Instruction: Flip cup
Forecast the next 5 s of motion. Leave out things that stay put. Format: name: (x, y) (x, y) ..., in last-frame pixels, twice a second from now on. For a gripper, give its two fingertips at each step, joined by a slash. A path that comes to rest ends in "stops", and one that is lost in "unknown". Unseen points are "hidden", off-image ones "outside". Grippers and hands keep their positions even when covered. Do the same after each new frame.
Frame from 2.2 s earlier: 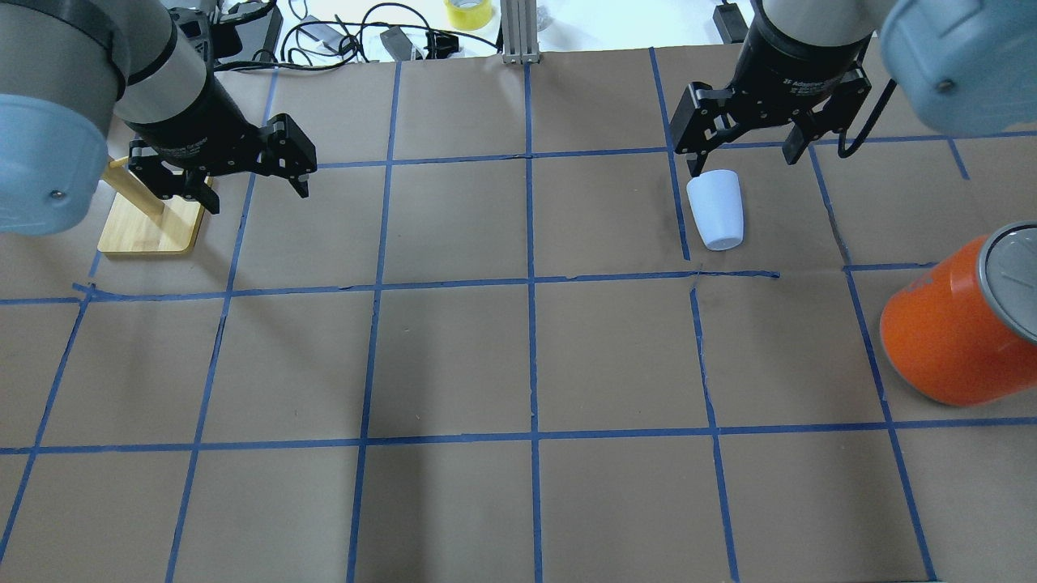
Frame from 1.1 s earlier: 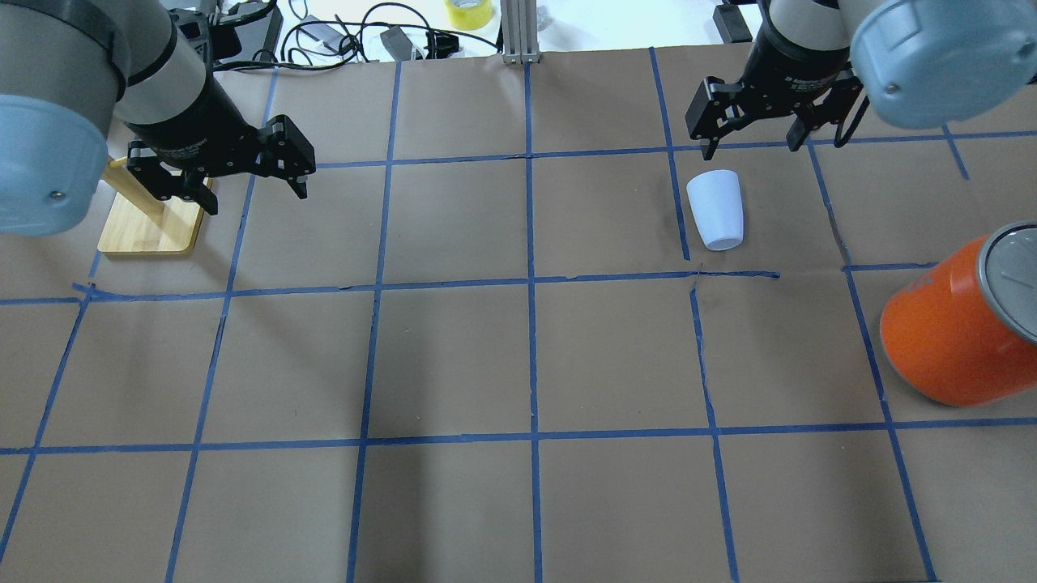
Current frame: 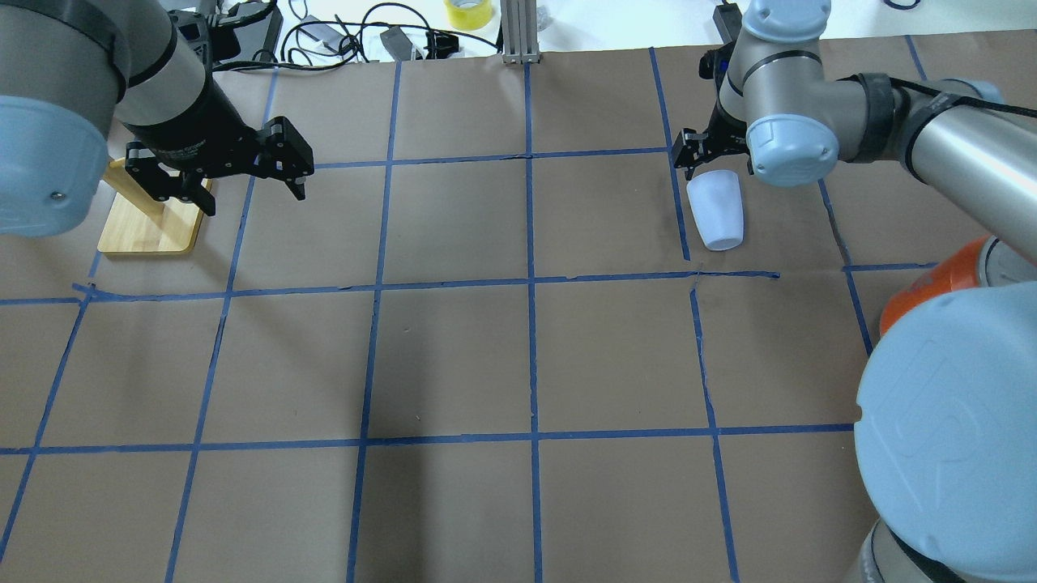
pale blue cup: (716, 209) (716, 209) (716, 209) (716, 209) (706, 205) (666, 187) (589, 197) (511, 225) (495, 247) (497, 256) (497, 258)
robot's left gripper: (217, 209)/(299, 193) (217, 209)/(299, 194) (217, 209)/(299, 194) (218, 209)/(299, 194) (217, 209)/(299, 193) (217, 209)/(299, 194) (215, 207)/(297, 192) (195, 200)/(280, 186) (186, 195)/(271, 180) (182, 197)/(265, 180) (168, 191)/(252, 173)
robot's right gripper: (691, 174)/(749, 169) (686, 187)/(741, 181) (686, 196)/(739, 188) (691, 204)/(742, 195) (686, 196)/(732, 189) (642, 176)/(688, 160) (558, 190)/(598, 162) (489, 232)/(514, 193) (475, 265)/(484, 219) (483, 276)/(483, 229) (484, 279)/(484, 233)

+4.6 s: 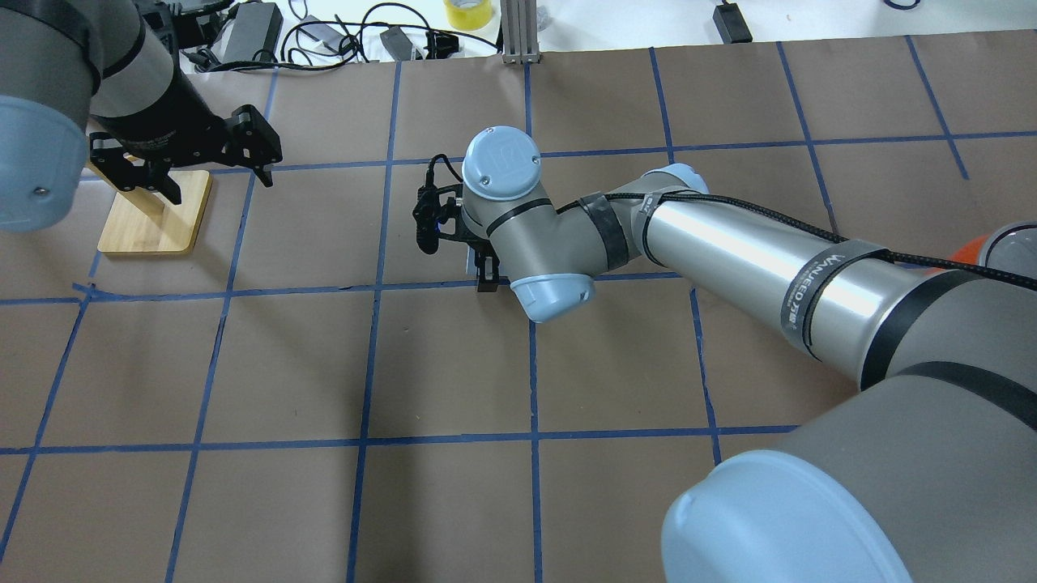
robot's left gripper: (181, 196)/(264, 180) (164, 190)/(249, 172) (153, 191)/(237, 172) (146, 195)/(231, 176) (153, 207)/(237, 189) (217, 207)/(289, 186) (322, 185)/(381, 165) (404, 204)/(456, 188) (442, 235)/(491, 219) (461, 246)/(508, 227) (484, 236)/(500, 228)
robot's right gripper: (483, 277)/(484, 230) (484, 279)/(484, 233) (484, 280)/(485, 227) (486, 259)/(488, 204) (517, 228)/(529, 171) (605, 183)/(637, 129) (685, 154)/(739, 109) (714, 152)/(791, 126) (721, 151)/(803, 132) (732, 151)/(815, 135) (732, 152)/(816, 137)

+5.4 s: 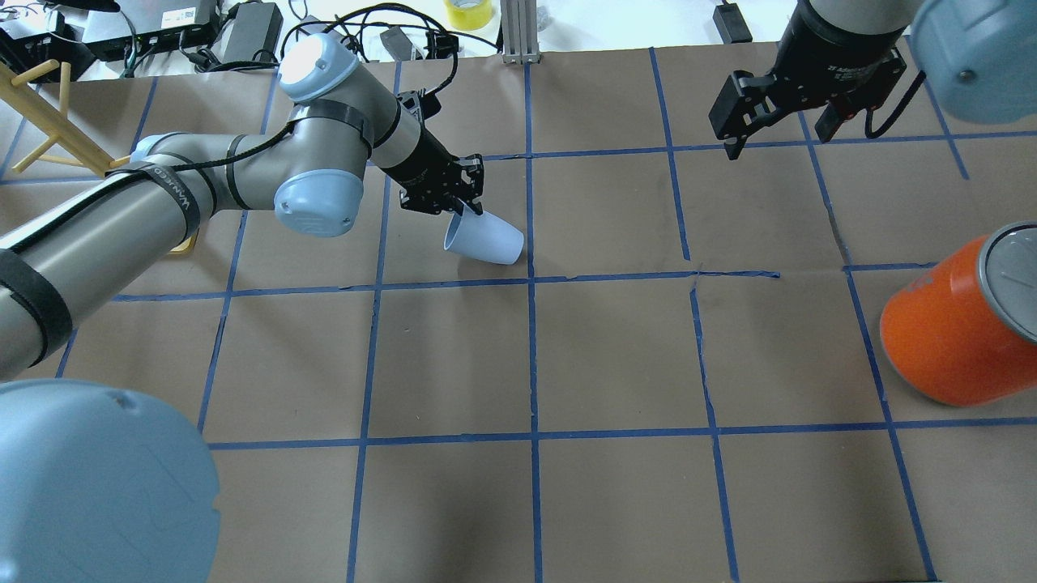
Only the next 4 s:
pale blue cup: (483, 236) (431, 208) (366, 173) (331, 187) (312, 200) stops
robot's left gripper: (469, 214)/(479, 209) (446, 181)/(448, 180) (376, 146)/(379, 146) (328, 159)/(331, 159) (323, 180)/(326, 179) (309, 181)/(338, 179) (280, 163)/(344, 156) (257, 174)/(331, 164) (240, 204)/(318, 194)

